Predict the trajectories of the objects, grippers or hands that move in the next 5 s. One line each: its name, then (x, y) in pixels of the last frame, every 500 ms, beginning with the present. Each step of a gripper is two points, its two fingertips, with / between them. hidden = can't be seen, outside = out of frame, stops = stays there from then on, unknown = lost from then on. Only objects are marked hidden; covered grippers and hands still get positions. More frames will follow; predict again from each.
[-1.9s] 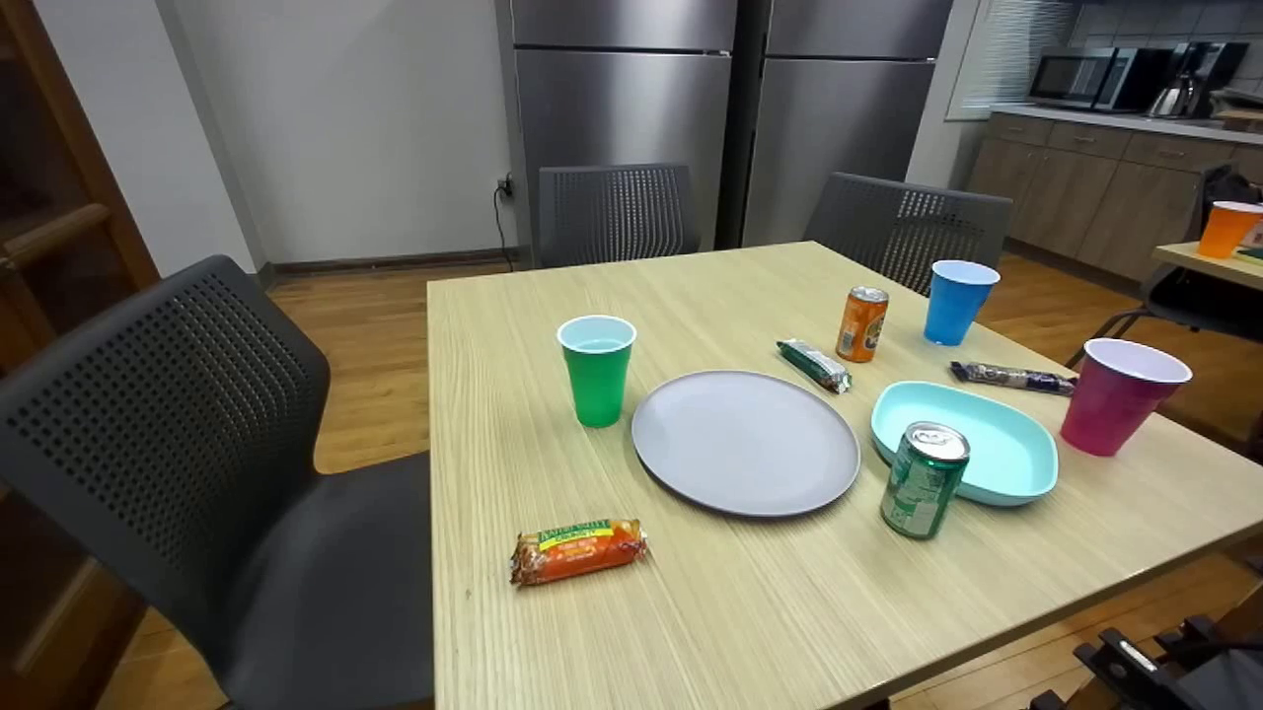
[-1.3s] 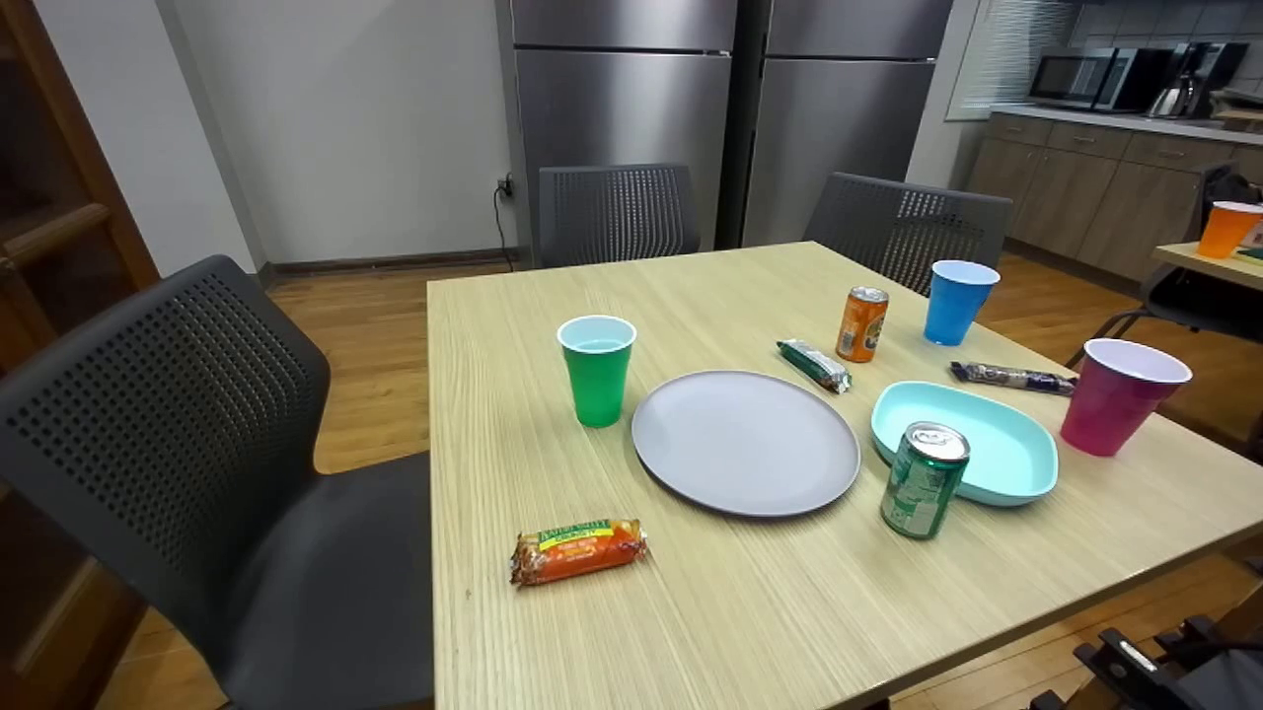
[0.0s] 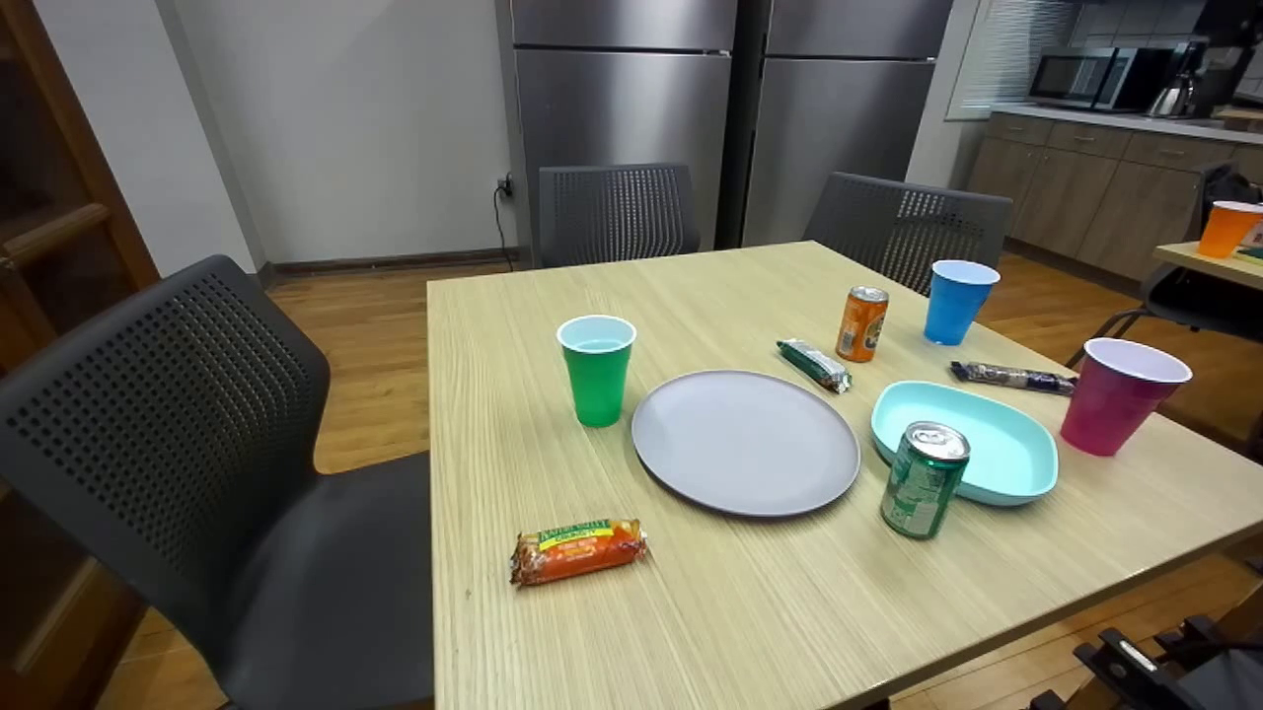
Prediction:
gripper: outside/(1214, 107) (1193, 181)/(1123, 190) (1147, 242)/(1078, 252) (1147, 290)/(1073, 299) (1147, 320)/(1070, 329) (1146, 319)/(1069, 328) (1145, 321)/(1068, 330) (1135, 336)/(1061, 346) (1120, 348)/(1050, 358) (1106, 358)/(1040, 369) (1084, 372)/(1047, 378)

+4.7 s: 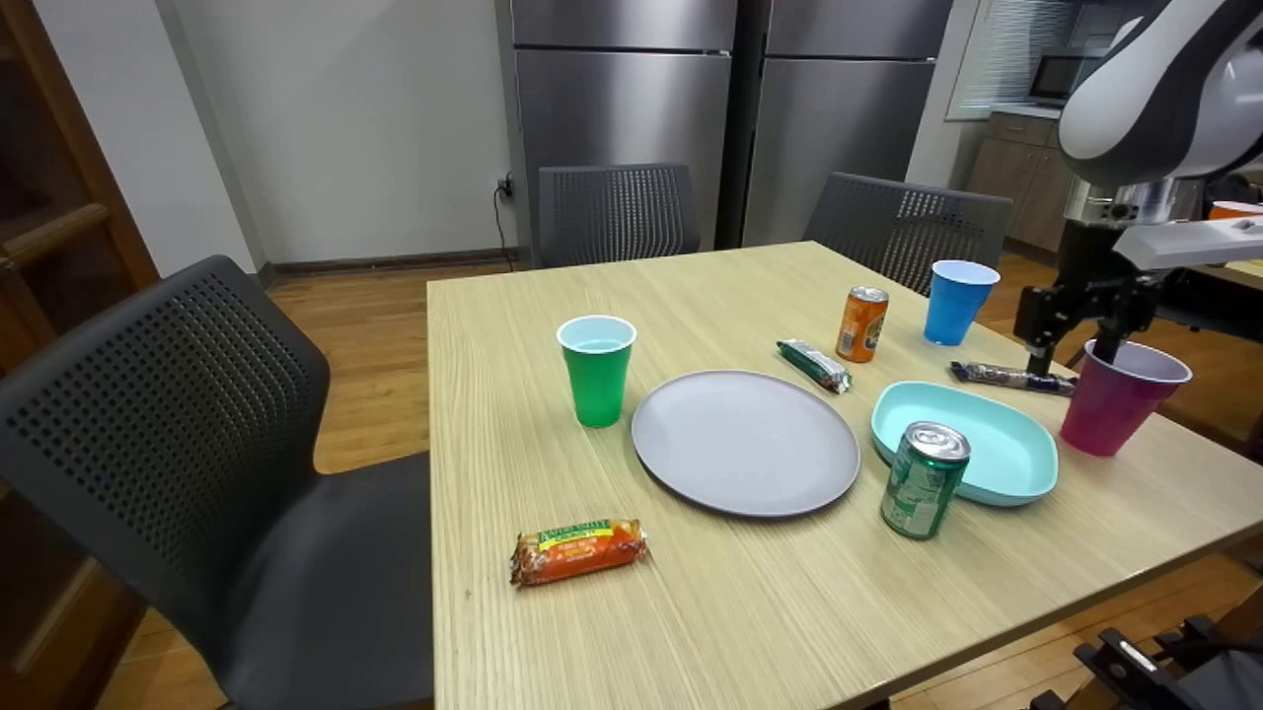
purple plastic cup: (1119, 396) (1104, 392) (1096, 389) (1102, 379) (1087, 349) (1061, 324) (987, 314) (893, 315) (816, 317) (750, 321) (748, 342)
gripper: (1097, 364)/(1040, 374) (1073, 376)/(1054, 379) (1067, 369)/(1064, 369) (1083, 357)/(1080, 358) (1076, 328)/(1073, 328) (1044, 302)/(1040, 303) (973, 292)/(971, 293) (877, 300)/(874, 302) (782, 309)/(780, 310) (727, 310)/(725, 311) (724, 331)/(722, 332)

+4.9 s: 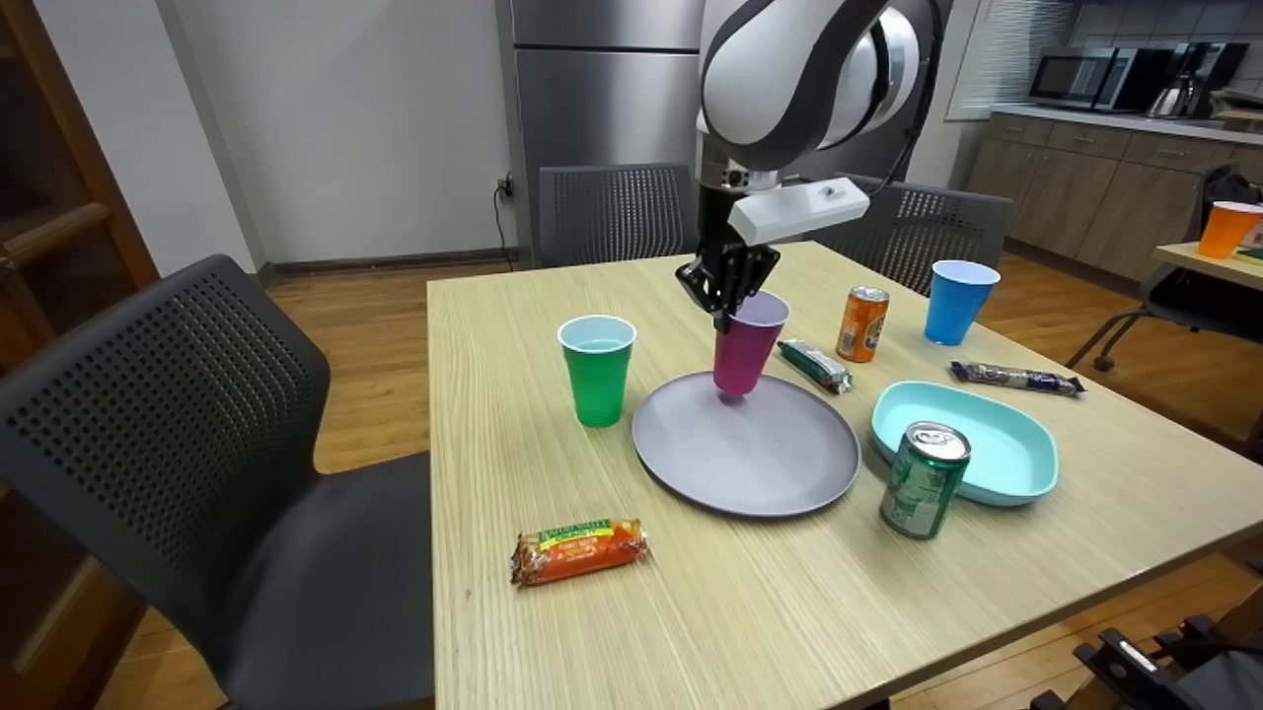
gripper: (724, 329)/(721, 330) (727, 332)/(724, 334) (727, 336)/(724, 337) (729, 339)/(726, 340) (738, 338)/(718, 346) (758, 306)/(707, 325) (761, 269)/(704, 290) (762, 276)/(705, 297) (761, 276)/(705, 297) (761, 276)/(704, 298) (731, 288)/(663, 301)

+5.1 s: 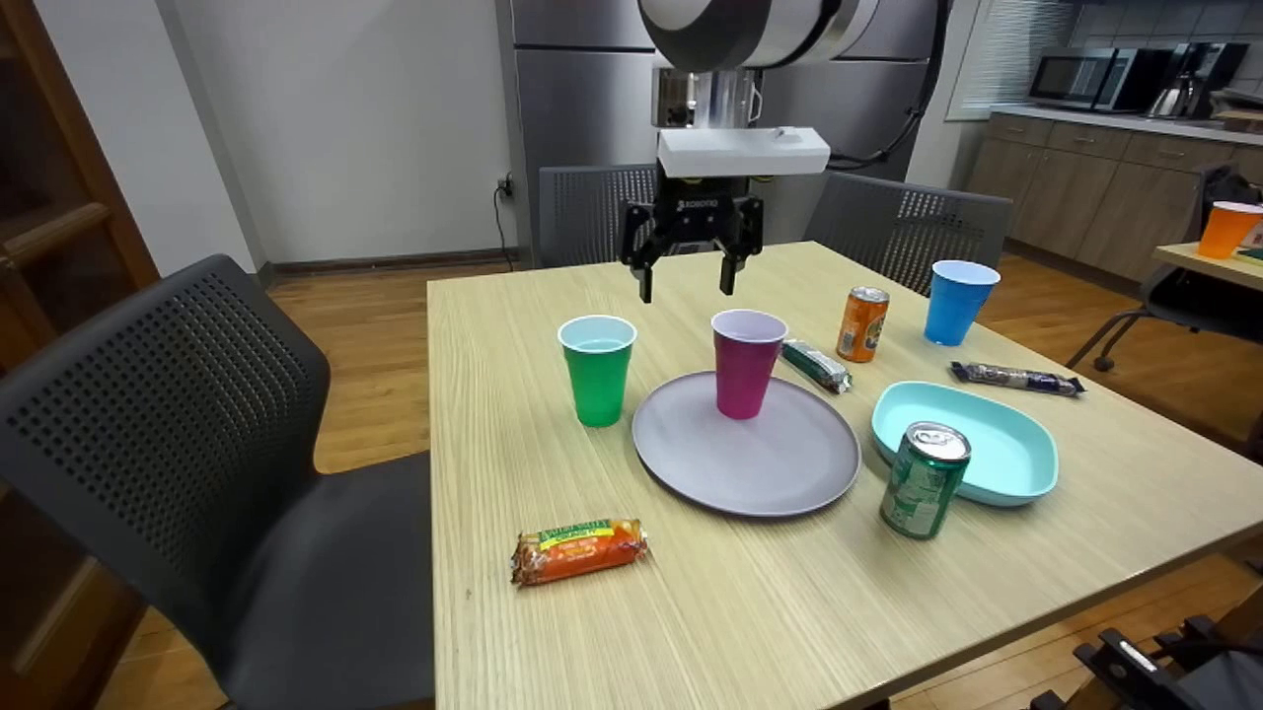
green plastic cup: (596, 369) (596, 369) (596, 369) (596, 369) (596, 369) (596, 369) (589, 371) (578, 356) (601, 345) (636, 352) (665, 376)
gripper: (721, 291)/(649, 301) (688, 302)/(609, 296) (670, 322)/(596, 309) (671, 342)/(599, 329) (662, 358)/(601, 348) (639, 359)/(619, 356) (624, 356)/(621, 356) (613, 347)/(609, 346) (629, 328)/(626, 328) (676, 335)/(672, 335) (705, 362)/(701, 361)

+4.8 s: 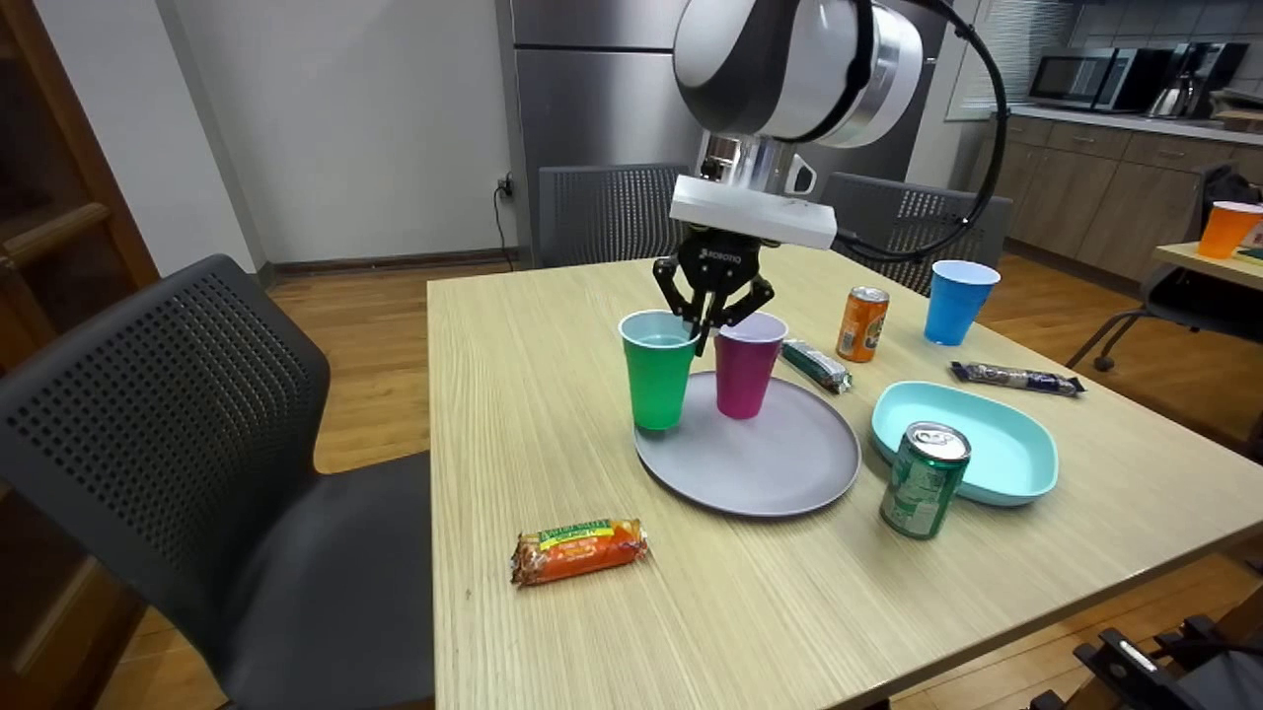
green plastic cup: (659, 369) (674, 386) (683, 396) stops
gripper: (696, 353)/(692, 352) (713, 373)/(710, 372) (735, 379)/(706, 375) (768, 339)/(694, 328) (764, 299)/(683, 300) (725, 307)/(646, 327) (693, 352)/(630, 394) (675, 383)/(641, 441) (666, 382)/(642, 442) (666, 382)/(642, 442) (650, 382)/(633, 448)

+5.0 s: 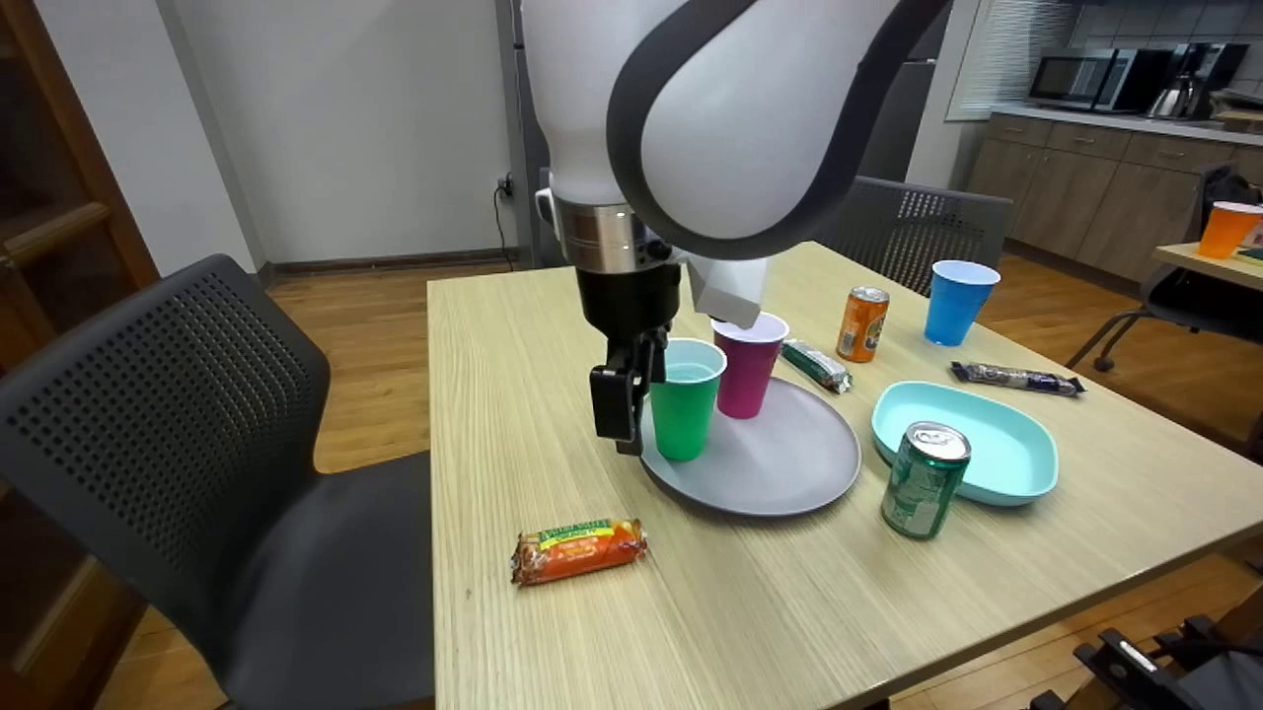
orange-wrapped granola bar: (578, 550) (578, 550) (578, 550) (578, 550) (578, 550) (575, 544) (570, 532) (551, 492) (533, 424) (545, 361) (574, 316)
gripper: (650, 382)/(633, 448) (626, 419)/(619, 492) (623, 463)/(633, 534) (600, 482)/(615, 552) (585, 490)/(603, 558) (590, 518)/(602, 558) (589, 520)/(598, 552) (569, 481)/(577, 513) (555, 417)/(558, 448) (568, 359)/(565, 388) (609, 308)/(599, 335)

